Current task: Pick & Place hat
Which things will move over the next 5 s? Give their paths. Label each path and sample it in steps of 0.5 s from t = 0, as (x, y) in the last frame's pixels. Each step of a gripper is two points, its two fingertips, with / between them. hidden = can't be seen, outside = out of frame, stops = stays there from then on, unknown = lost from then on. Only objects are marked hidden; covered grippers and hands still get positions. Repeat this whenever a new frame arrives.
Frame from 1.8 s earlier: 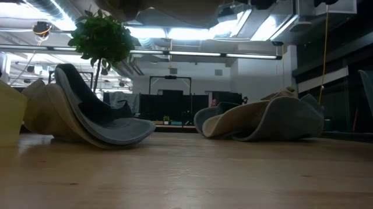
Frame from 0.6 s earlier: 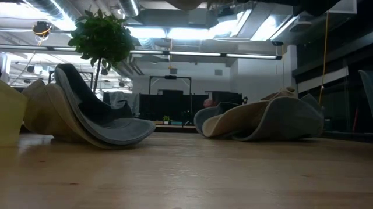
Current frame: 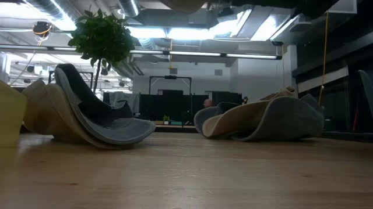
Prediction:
tan baseball cap: (182, 0) (168, 3) (155, 7) (142, 10) (141, 10) (140, 9) (141, 9) (142, 10) (158, 17) (182, 20) (225, 18)
robot's right gripper: outside outside (198, 3)/(200, 8) outside outside outside outside outside (159, 2)/(159, 3) outside outside

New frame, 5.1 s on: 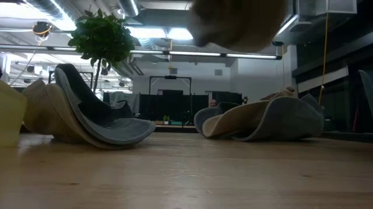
tan baseball cap: (236, 17) (297, 12) (350, 9) (366, 7) (372, 11) hidden hidden hidden hidden hidden hidden
robot's left gripper: outside outside outside (156, 22)/(154, 22) (156, 20)/(154, 20) (157, 18)/(155, 19) (157, 19)/(155, 19) (157, 19)/(155, 19) (157, 19)/(155, 19) (171, 4)/(170, 1) (201, 58)/(201, 58)
robot's right gripper: outside outside outside outside outside outside outside outside (292, 34)/(301, 42) (248, 29)/(257, 33) (243, 41)/(250, 46)

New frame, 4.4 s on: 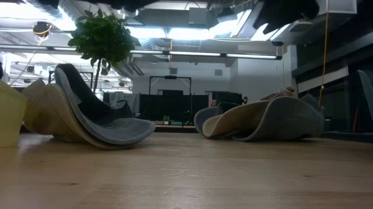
tan baseball cap: (251, 115) (251, 115) (251, 115) (251, 115) (251, 115) (251, 115) (240, 103) (213, 73) (194, 34) (181, 11) (173, 6)
robot's left gripper: outside (199, 45)/(199, 45) (210, 91)/(212, 93) (220, 107)/(222, 114) (224, 104)/(228, 109) (229, 114)/(234, 120) (232, 115)/(233, 116) (197, 60)/(197, 60) (160, 9)/(160, 9) outside outside
robot's right gripper: (254, 27)/(263, 31) (237, 42)/(246, 45) (255, 36)/(257, 41) (249, 43)/(252, 47) (244, 43)/(248, 46) (241, 40)/(246, 44) (238, 38)/(244, 42) (233, 33)/(241, 36) (229, 24)/(240, 24) (230, 24)/(242, 18) (180, 20)/(188, 25)

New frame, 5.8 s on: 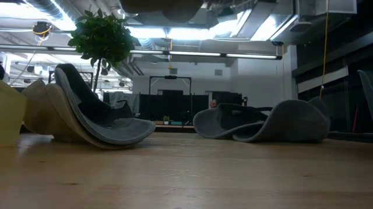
tan baseball cap: (164, 0) (162, 0) (161, 0) (156, 4) (149, 11) (192, 24) (186, 41) (168, 41) (176, 30) (184, 23) (185, 20)
robot's left gripper: outside outside outside outside outside outside outside outside (164, 5)/outside outside outside
robot's right gripper: outside outside outside outside outside/(172, 1) outside outside outside outside outside outside

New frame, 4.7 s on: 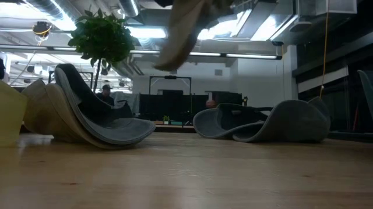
tan baseball cap: (188, 20) (184, 19) (179, 18) (153, 22) (153, 22) (153, 21) (155, 24) stops
blue plastic bin: (372, 105) (372, 105) (372, 105) (372, 105) (372, 105) (372, 105) (372, 105) (372, 105) (372, 105) (363, 105) (337, 106)
robot's left gripper: (192, 1)/outside outside outside outside outside outside outside stops
robot's right gripper: outside outside outside outside outside outside outside/(331, 8) outside outside (355, 102)/(355, 102) (278, 98)/(281, 101)

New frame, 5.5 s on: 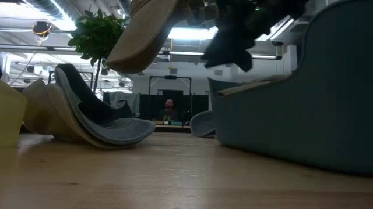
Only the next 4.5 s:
tan baseball cap: (156, 26) (168, 17) (181, 22) (184, 19) (182, 21) (182, 22) (183, 22) (215, 19) (268, 8) (282, 24)
robot's left gripper: outside outside (173, 3)/(173, 3) (176, 4)/(176, 3) (172, 8)/(173, 8) (173, 7)/(173, 7) (175, 6)/(175, 6) (171, 5)/(172, 3) outside outside
robot's right gripper: (202, 58)/(205, 64) (204, 1)/(205, 11) outside outside outside outside outside outside outside outside

